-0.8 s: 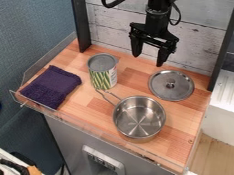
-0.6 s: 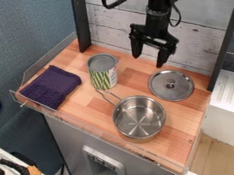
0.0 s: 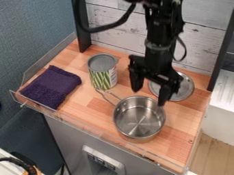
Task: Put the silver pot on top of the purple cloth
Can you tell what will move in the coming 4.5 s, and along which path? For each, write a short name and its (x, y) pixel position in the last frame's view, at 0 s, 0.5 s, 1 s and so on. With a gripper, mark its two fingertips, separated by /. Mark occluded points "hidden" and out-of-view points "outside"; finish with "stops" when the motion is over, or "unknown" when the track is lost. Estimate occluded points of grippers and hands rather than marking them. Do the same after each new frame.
silver pot: (137, 118) (137, 118) (137, 118) (133, 109) (104, 82) (76, 62) (56, 60) (50, 52) (39, 61) (45, 76)
green bean can: (103, 72) (103, 72) (103, 72) (103, 72) (102, 71) (95, 67) (87, 62) (89, 61) stops
black robot gripper: (136, 91)/(161, 106) (144, 121)/(168, 138) (149, 136)/(162, 148) (150, 124)/(157, 131) (122, 94)/(127, 98) (93, 73)/(97, 76) (73, 68)/(77, 71) (67, 57)/(71, 60) (56, 69)/(60, 71) (61, 84)/(65, 87)

